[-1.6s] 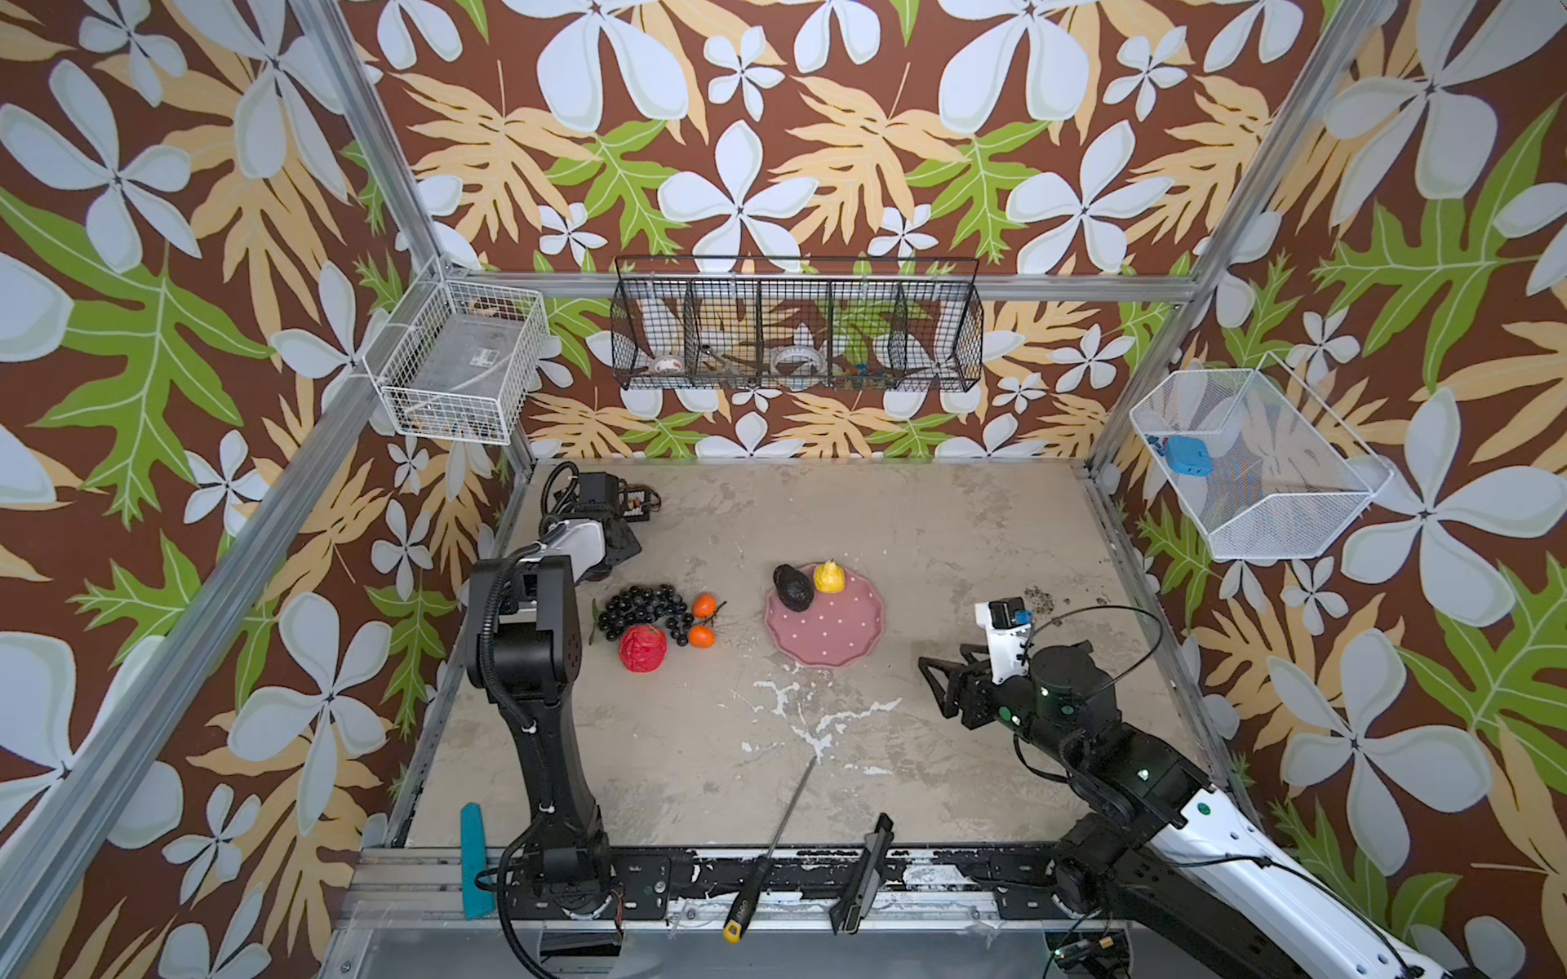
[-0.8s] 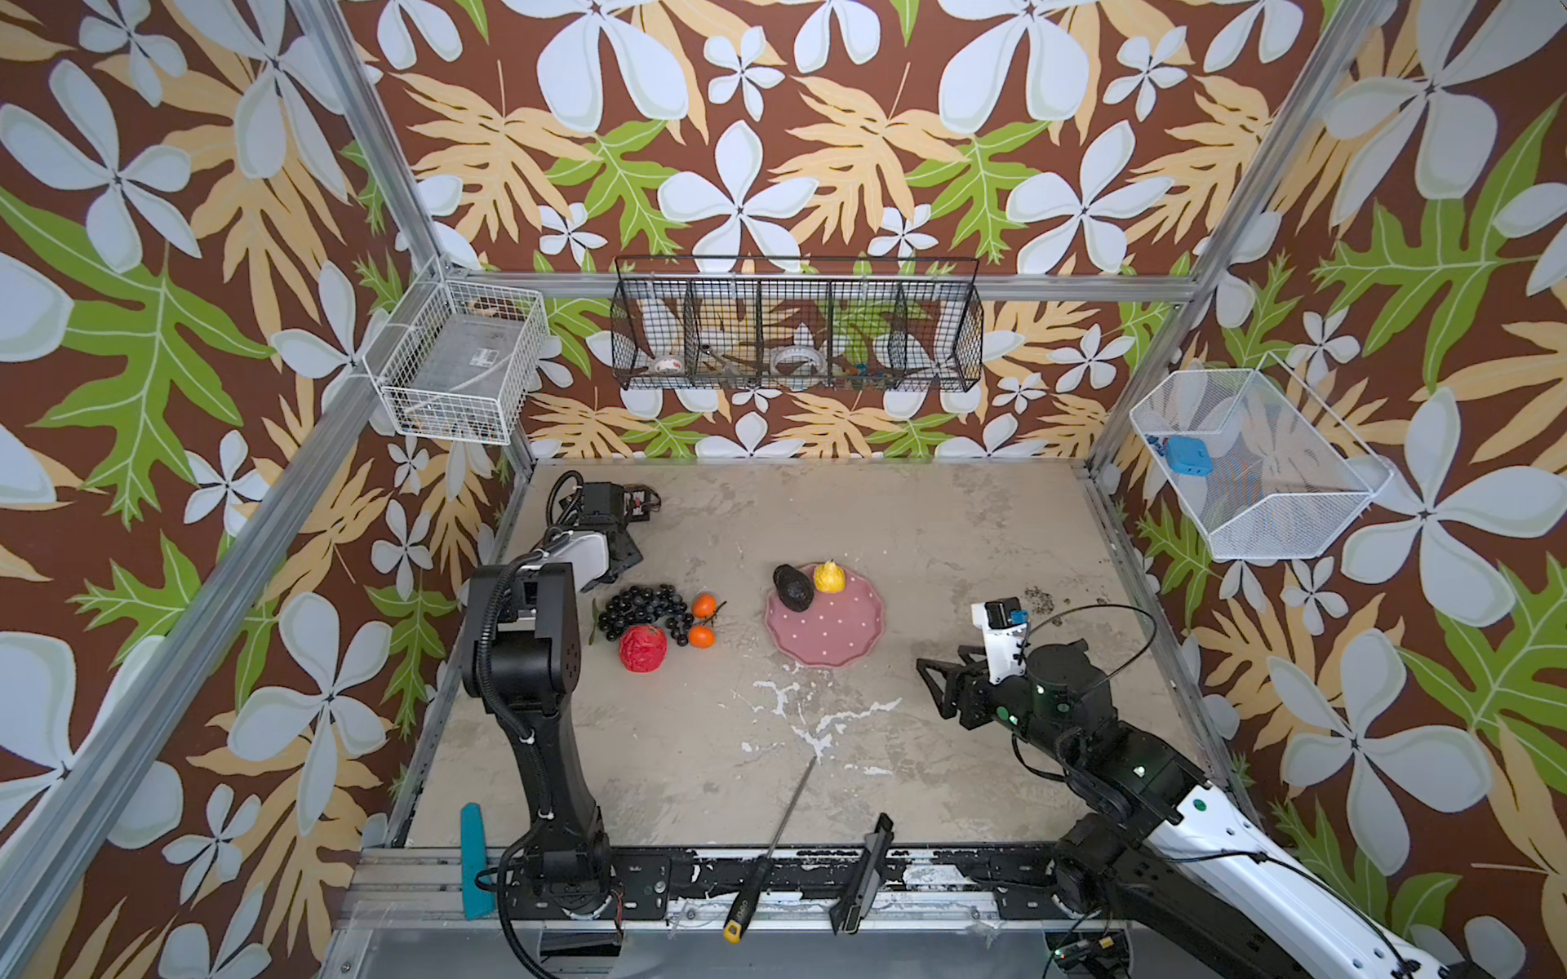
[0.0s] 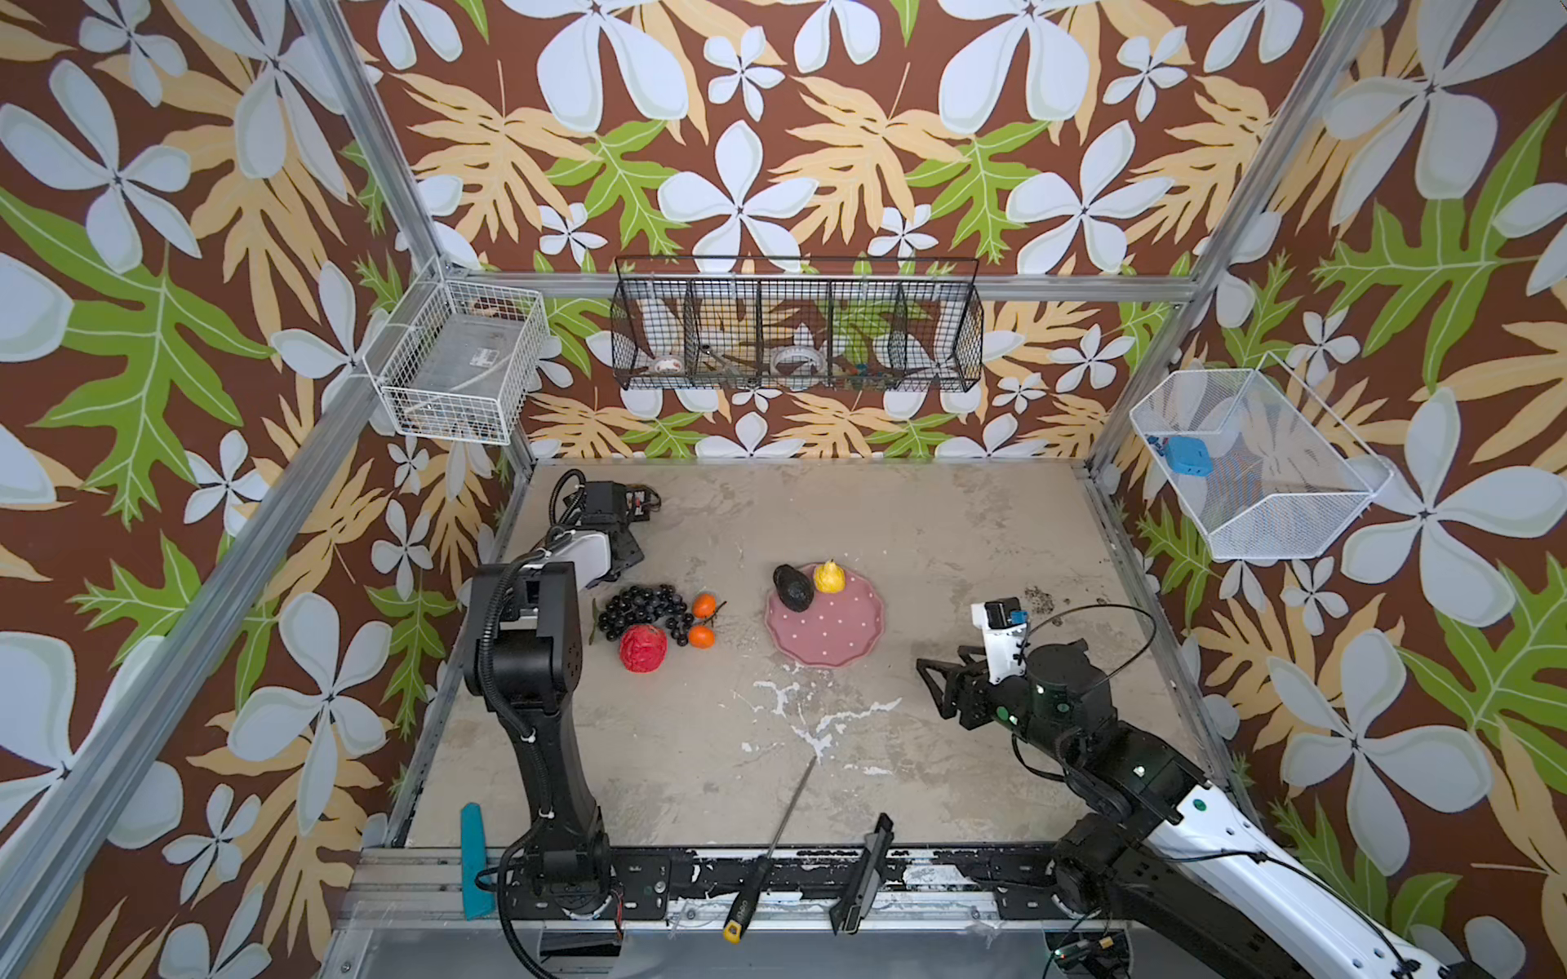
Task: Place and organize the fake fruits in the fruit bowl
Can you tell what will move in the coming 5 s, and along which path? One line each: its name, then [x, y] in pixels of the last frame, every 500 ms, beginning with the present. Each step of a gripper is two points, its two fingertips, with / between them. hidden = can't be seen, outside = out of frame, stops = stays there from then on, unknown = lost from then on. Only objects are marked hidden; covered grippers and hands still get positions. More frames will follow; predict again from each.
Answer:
dark purple mangosteen with green top: hidden hidden [757, 577] [819, 636] [834, 657] [839, 661] [840, 663] [849, 653] [863, 634] [870, 600] [864, 595]
robot's left gripper: [595, 568]/[625, 552] [637, 528]/[667, 513] [745, 583]/[775, 580] [819, 635]/[842, 646] [832, 653]/[851, 668] [837, 657]/[856, 674] [840, 660]/[858, 677] [840, 658]/[859, 676] [785, 637]/[825, 658] [700, 640]/[753, 644] [687, 647]/[742, 653]
robot's right gripper: [918, 663]/[956, 652] [919, 660]/[958, 649] [913, 632]/[952, 623] [888, 637]/[915, 626] [875, 651]/[889, 641] [871, 659]/[879, 652] [868, 663]/[873, 659] [871, 660]/[872, 659] [889, 631]/[890, 630] [885, 595]/[887, 594] [872, 588]/[873, 588]

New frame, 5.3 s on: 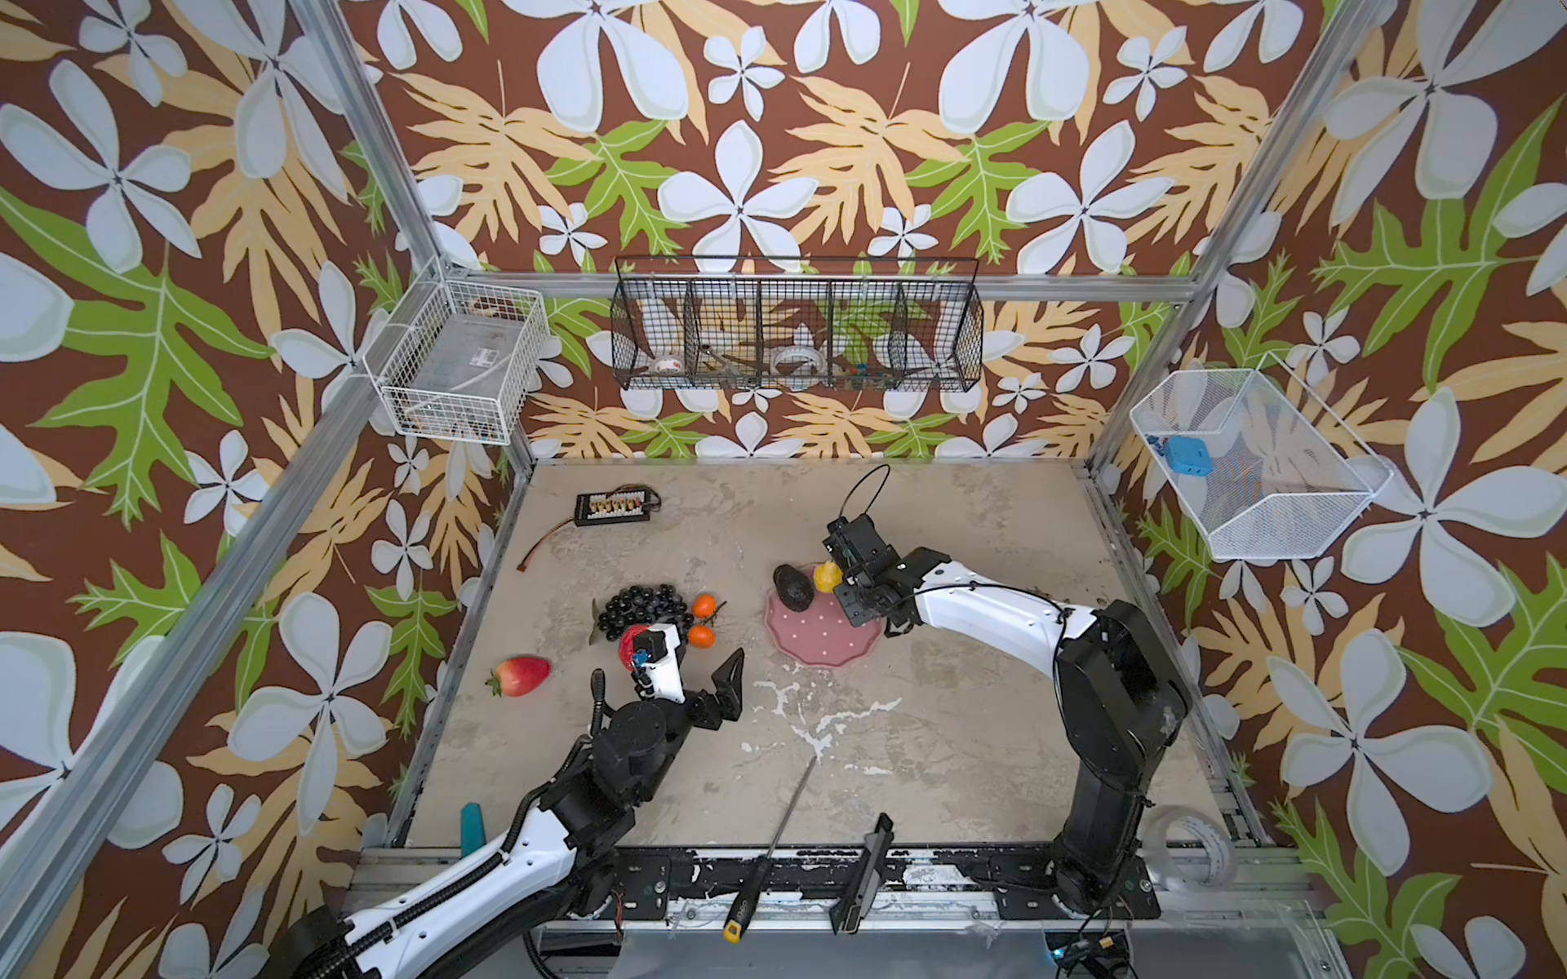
robot's left gripper: [686, 645]/[741, 652] [686, 645]/[741, 652] [686, 646]/[741, 653] [686, 647]/[742, 654] [708, 615]/[763, 613] [649, 618]/[709, 601] [622, 607]/[685, 600] [615, 637]/[675, 644] stops
robot's right gripper: [866, 589]/[867, 589] [862, 585]/[863, 585] [857, 590]/[869, 583] [855, 586]/[871, 578] [881, 591]/[909, 580] [928, 629]/[965, 619] stops

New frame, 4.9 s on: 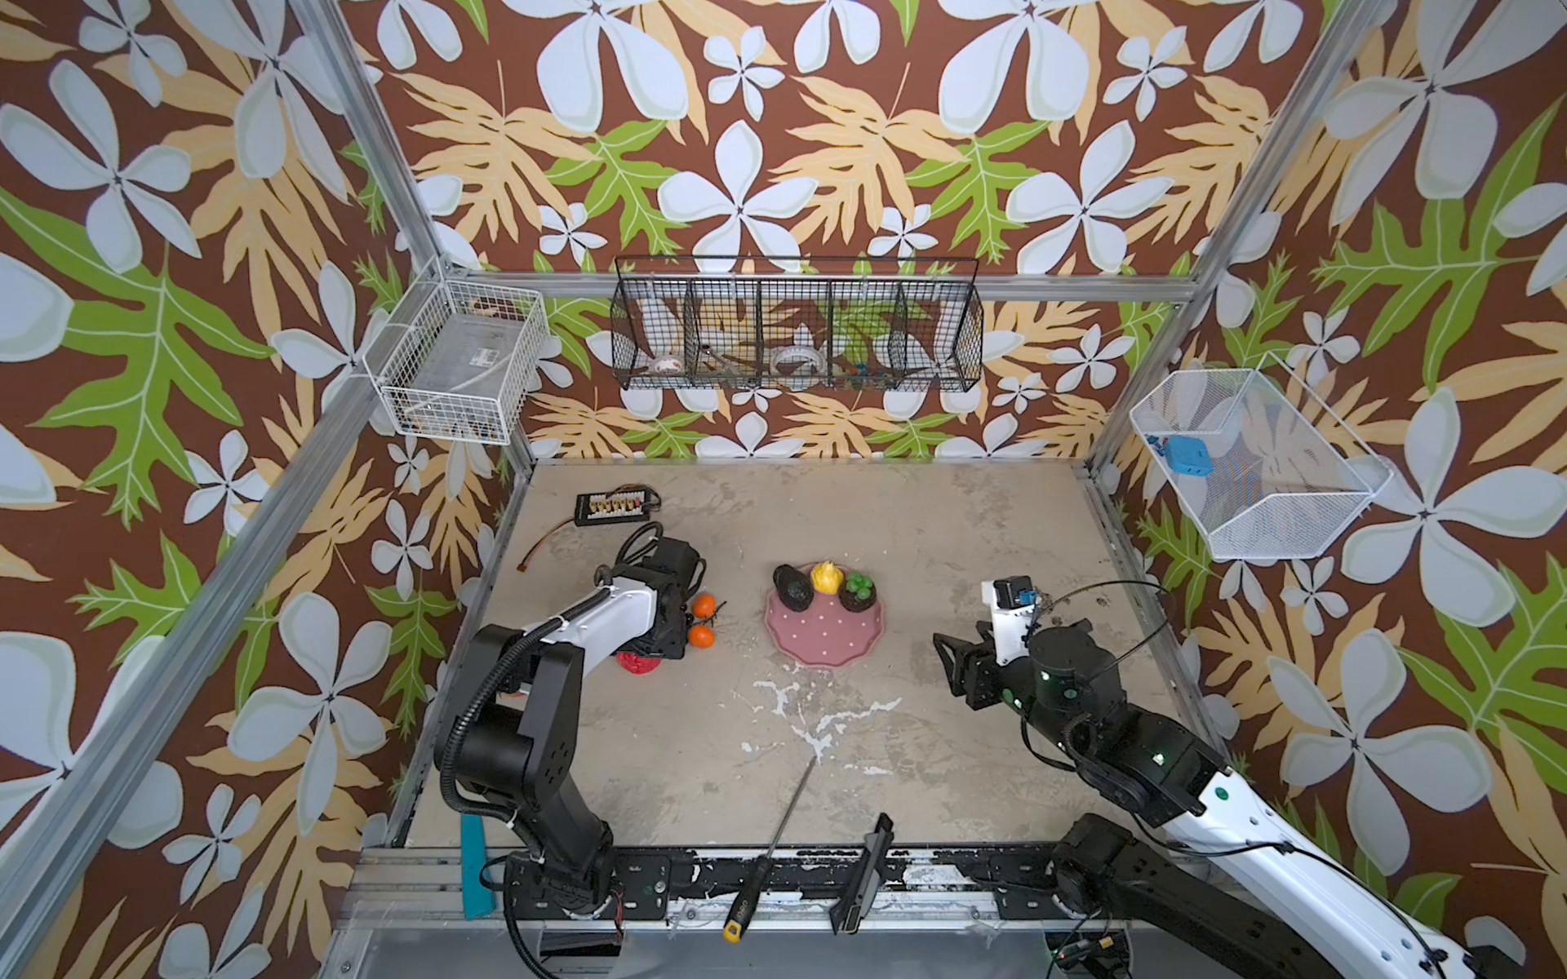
round red apple: [639, 649] hidden [764, 627] [776, 641] [777, 649] [779, 651] [780, 653] [781, 656] [798, 647] [805, 640] [808, 635]
robot's left gripper: [619, 645]/[664, 647] [654, 601]/[698, 592] [747, 615]/[773, 598] [773, 644]/[789, 623] [774, 648]/[788, 627] [777, 651]/[791, 630] [780, 654]/[794, 634] [780, 656]/[796, 635] [764, 649]/[794, 623] [693, 624]/[740, 604] [639, 627]/[695, 610]
robot's right gripper: [935, 637]/[975, 626] [918, 641]/[956, 628] [875, 656]/[901, 638] [847, 657]/[858, 642] [812, 672]/[819, 660] [808, 670]/[816, 657] [803, 670]/[808, 662] [803, 671]/[804, 670] [813, 658]/[814, 657] [846, 637]/[847, 636] [831, 633]/[832, 632]

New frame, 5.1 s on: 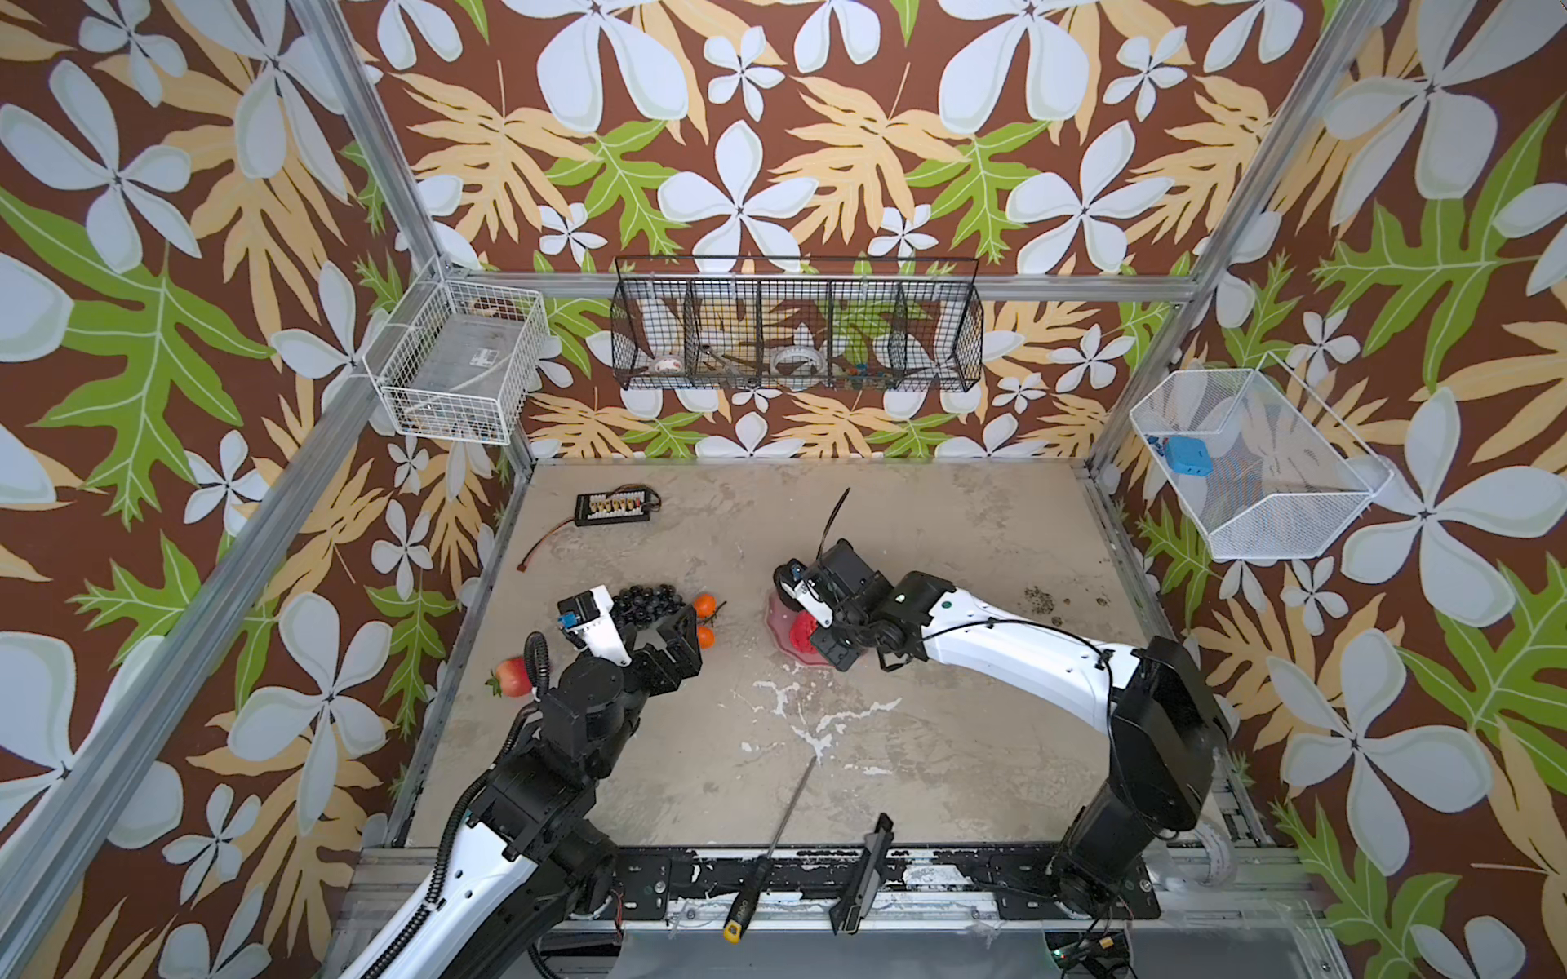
robot's left gripper: [637, 627]/[694, 610] [638, 630]/[695, 613] [638, 631]/[695, 615] [642, 631]/[698, 616] [642, 632]/[699, 616] [642, 632]/[699, 616] [643, 632]/[700, 616] [639, 630]/[698, 611] [607, 638]/[663, 604] [558, 671]/[595, 615] [537, 700]/[558, 637]
robot's right gripper: [827, 631]/[828, 630] [813, 626]/[814, 625] [806, 623]/[807, 622] [796, 618]/[801, 611] [794, 613]/[802, 602] [794, 613]/[804, 598] [795, 611]/[806, 595] [825, 605]/[848, 582] [904, 632]/[946, 610] [925, 645]/[968, 628] [919, 655]/[963, 636]

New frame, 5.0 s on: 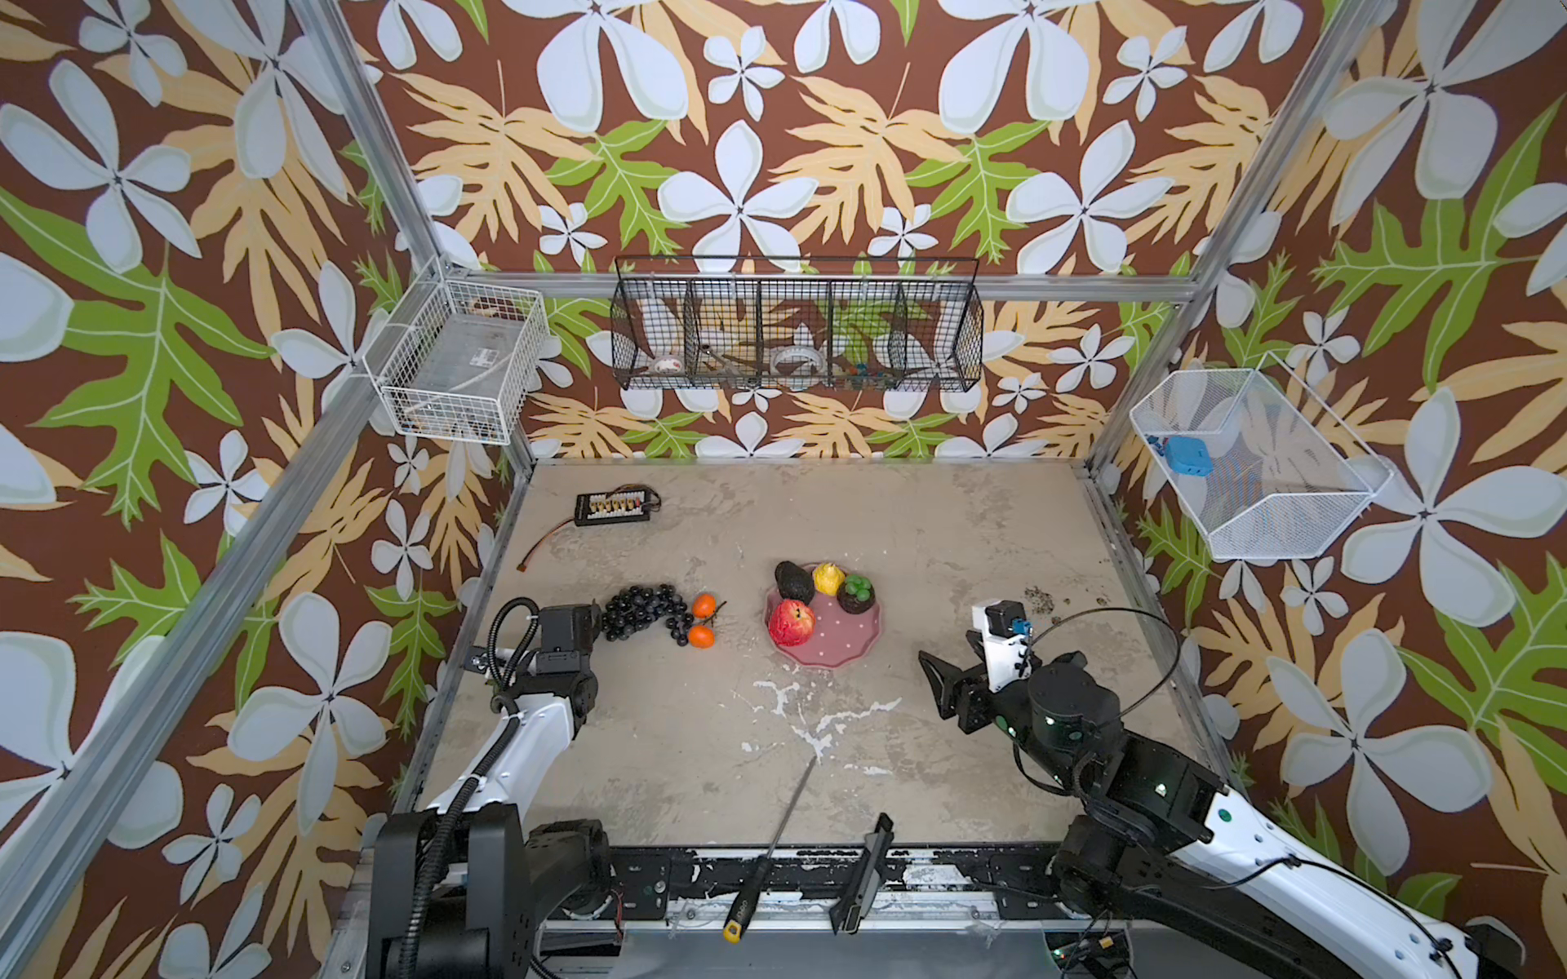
red and yellow strawberry: hidden hidden hidden hidden hidden hidden hidden hidden [690, 608] [792, 648] [824, 679]
robot's left gripper: [537, 700]/[558, 637] [529, 702]/[542, 640] [524, 695]/[532, 636] [516, 688]/[522, 633] [514, 689]/[521, 641] [515, 689]/[520, 652] [517, 676]/[523, 638] [552, 623]/[570, 588] [691, 611]/[724, 600] [789, 648]/[822, 661] [826, 672]/[856, 698]
robot's right gripper: [919, 655]/[963, 636] [902, 662]/[944, 642] [894, 668]/[935, 649] [892, 670]/[932, 651] [889, 670]/[928, 653] [893, 669]/[932, 652] [896, 669]/[936, 652] [900, 666]/[941, 650] [901, 659]/[942, 643] [896, 657]/[933, 641] [876, 677]/[893, 665]

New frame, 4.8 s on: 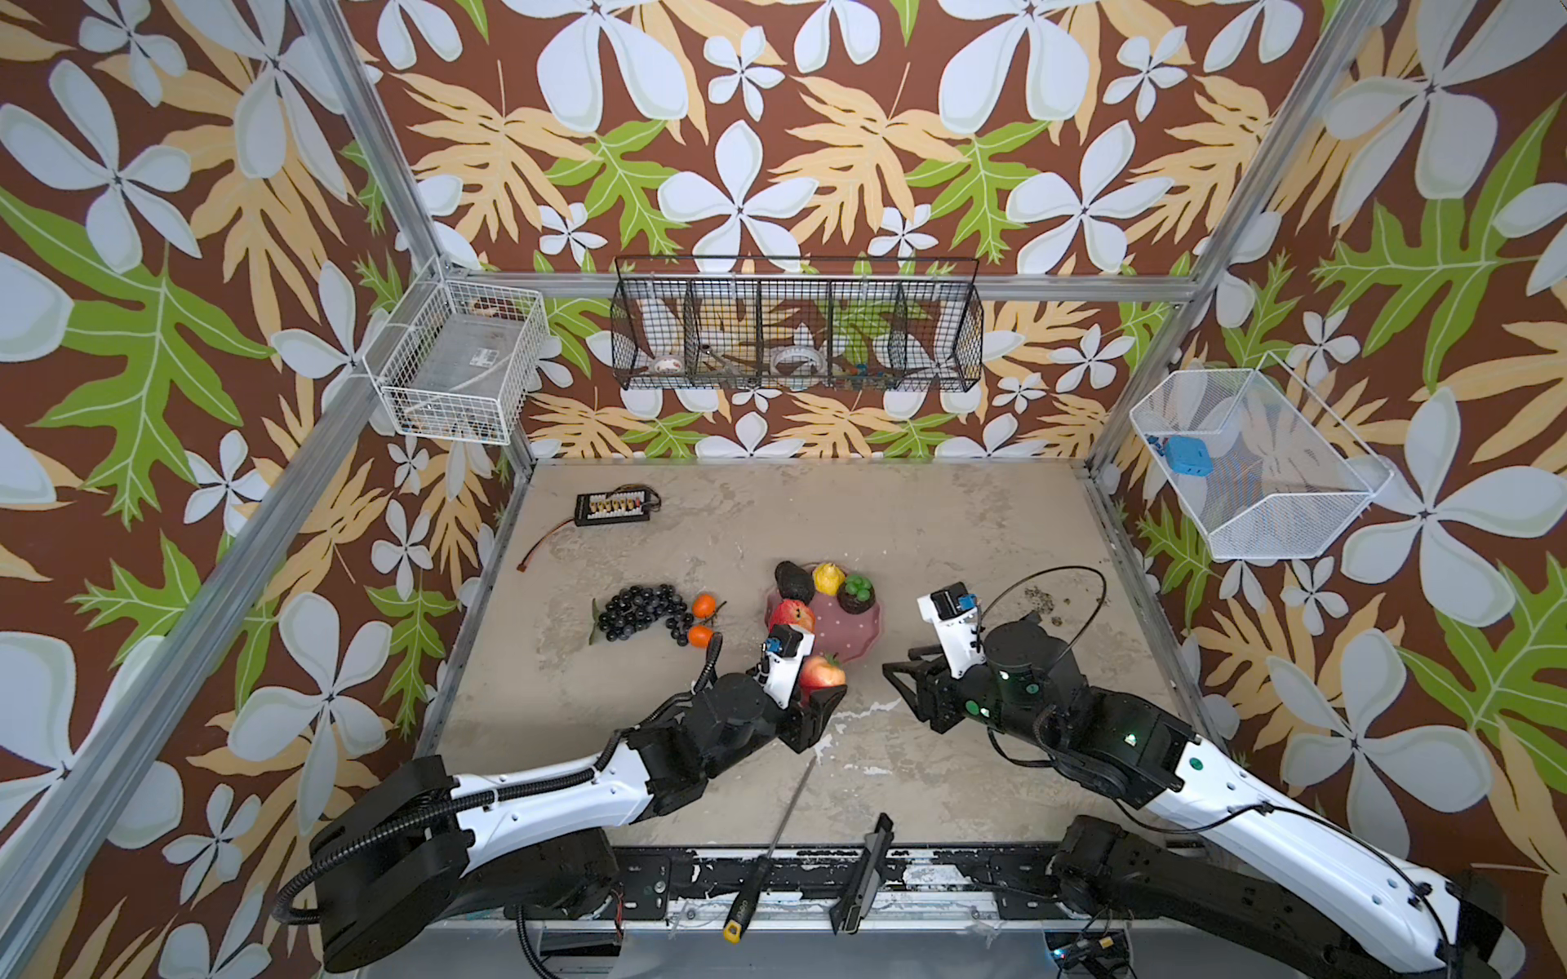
red and yellow strawberry: [820, 676] [831, 684] [841, 692] [852, 700] [856, 698] [859, 654] [840, 617] hidden hidden hidden hidden
robot's left gripper: [813, 666]/[844, 688] [837, 676]/[866, 705] [844, 682]/[872, 713] [850, 686]/[877, 718] [846, 681]/[879, 720] [766, 662]/[821, 700] [680, 655]/[744, 662] [674, 661]/[738, 668] stops
robot's right gripper: [883, 669]/[907, 656] [869, 683]/[877, 677] [868, 685]/[874, 681] [869, 684]/[872, 682] [868, 682]/[869, 682] [872, 638]/[874, 638] [846, 605]/[847, 605] [829, 598]/[830, 597] [830, 600]/[831, 599] [830, 590]/[831, 589] [824, 587]/[826, 586]

